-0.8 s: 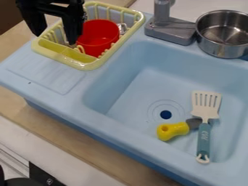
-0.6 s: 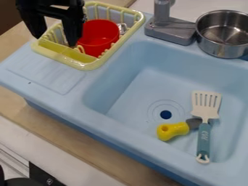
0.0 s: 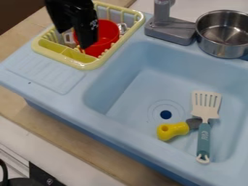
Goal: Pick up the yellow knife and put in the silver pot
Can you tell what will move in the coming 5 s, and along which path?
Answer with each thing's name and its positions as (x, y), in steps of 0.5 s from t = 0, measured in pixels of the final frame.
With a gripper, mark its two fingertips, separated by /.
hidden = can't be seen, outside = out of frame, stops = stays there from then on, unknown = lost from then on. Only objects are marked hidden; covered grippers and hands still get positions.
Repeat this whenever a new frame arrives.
yellow-handled toy knife: (181, 129) (181, 129) (181, 129) (181, 129) (181, 129) (181, 129) (181, 129) (175, 128) (169, 128) (162, 127) (156, 108)
white spatula with teal handle: (205, 122) (205, 122) (205, 122) (205, 122) (205, 122) (210, 124) stops
black robot gripper: (63, 31)/(86, 47) (95, 35)/(116, 54) (124, 54)/(143, 77) (143, 79)/(161, 106) (154, 97)/(172, 126) (170, 109)/(189, 140) (170, 109)/(188, 141) (165, 115)/(181, 140) (161, 120)/(173, 140) (157, 125)/(166, 139) (151, 106)/(160, 119)

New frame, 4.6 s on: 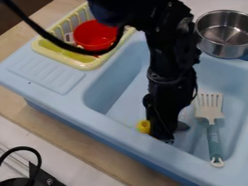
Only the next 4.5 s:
yellow-handled toy knife: (161, 127) (155, 103) (149, 78) (143, 53) (170, 34) (199, 20) (211, 17) (222, 14) (230, 18) (231, 32)
black robot gripper: (156, 126)/(164, 139) (150, 102)/(158, 114) (145, 77)/(152, 89) (139, 52)/(146, 63) (163, 34)/(170, 45) (190, 21)/(197, 30) (201, 17)/(208, 26) (211, 13)/(218, 22) (223, 16)/(229, 25) (224, 21)/(234, 33)

